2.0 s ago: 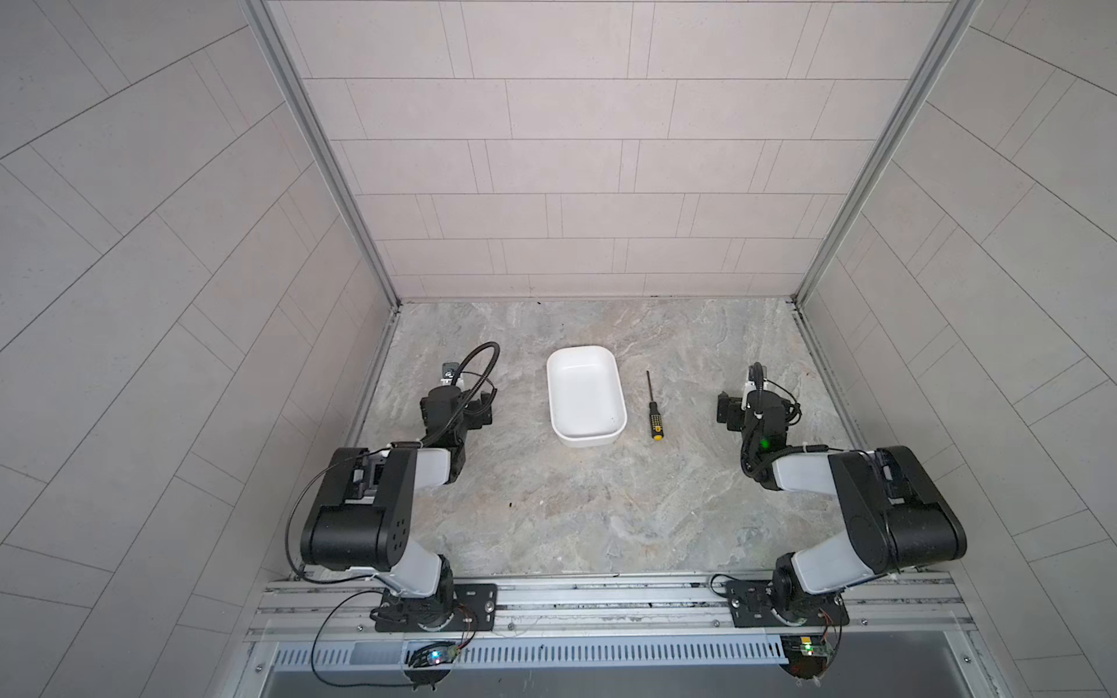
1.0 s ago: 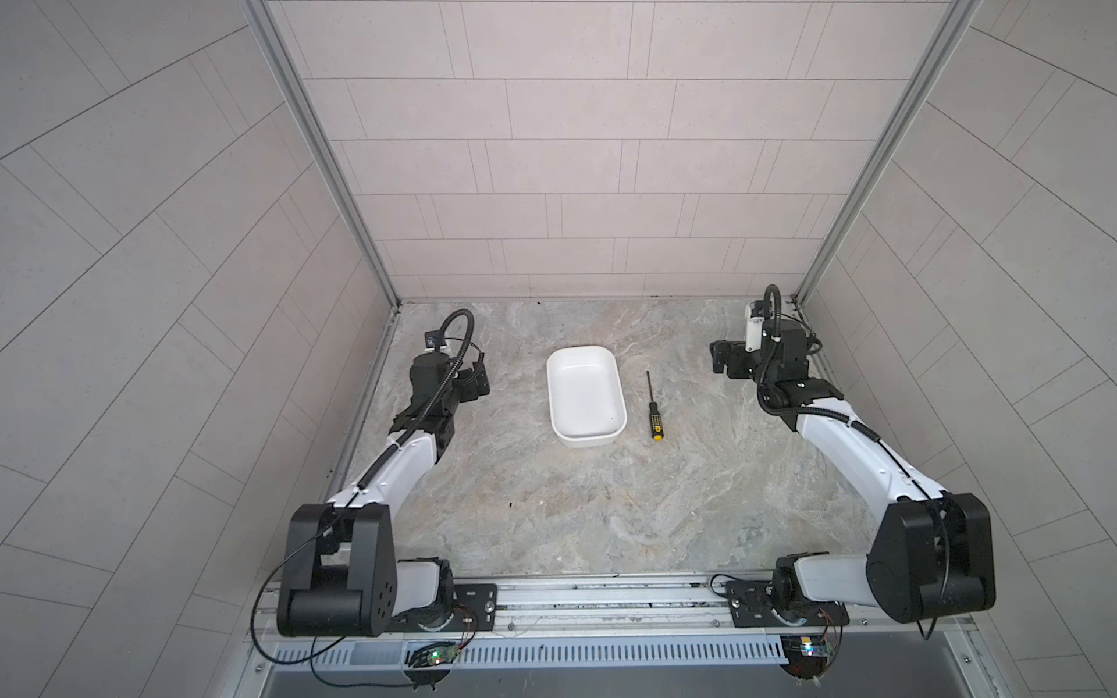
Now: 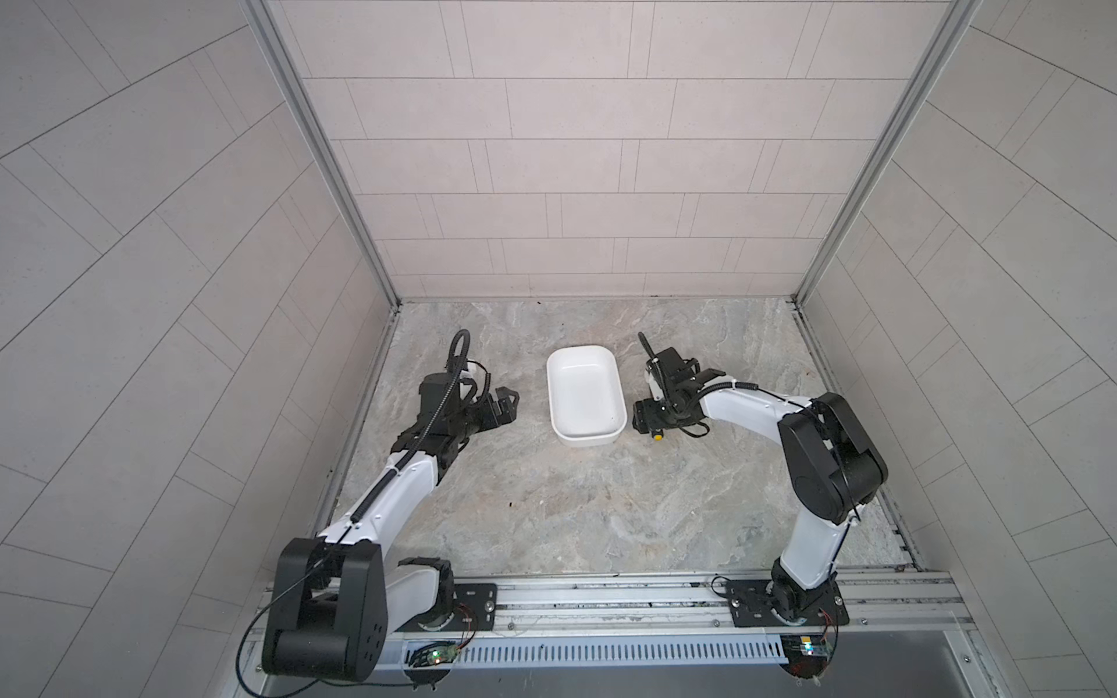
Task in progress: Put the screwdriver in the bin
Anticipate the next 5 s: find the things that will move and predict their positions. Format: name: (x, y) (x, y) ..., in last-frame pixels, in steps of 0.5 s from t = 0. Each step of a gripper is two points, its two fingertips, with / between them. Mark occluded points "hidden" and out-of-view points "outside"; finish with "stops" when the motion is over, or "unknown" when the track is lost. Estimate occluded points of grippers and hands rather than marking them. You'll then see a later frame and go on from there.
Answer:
black and yellow screwdriver: (654, 412) (654, 412) (651, 407) (658, 373) (599, 370) (590, 389) (588, 396) (588, 403) stops
right gripper: (637, 417)/(661, 414) (642, 419)/(663, 417) (649, 416)/(659, 413) (654, 384)/(665, 382) (593, 380)/(604, 379) (586, 400)/(597, 398) (585, 405)/(595, 403) (585, 411)/(595, 410) (578, 411)/(600, 410) (583, 402)/(606, 400) (665, 371)/(686, 366)

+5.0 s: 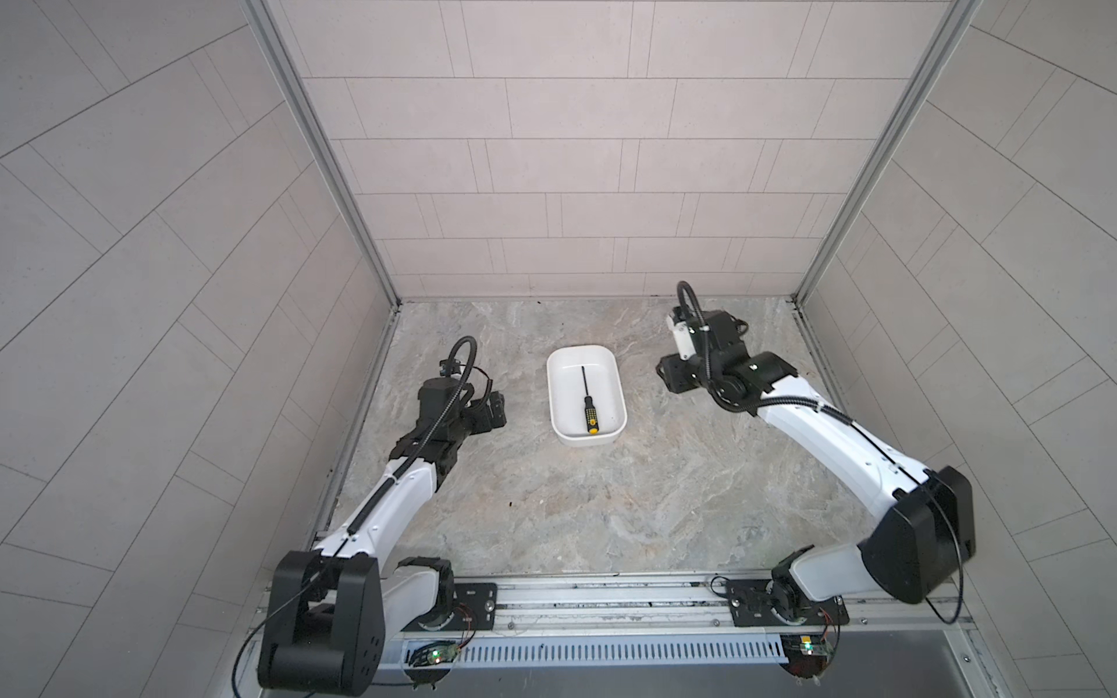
right gripper: (660, 368)/(681, 363) (738, 405)/(757, 405) (737, 400)/(756, 402) (735, 394)/(754, 396) (731, 396)/(751, 398) stops

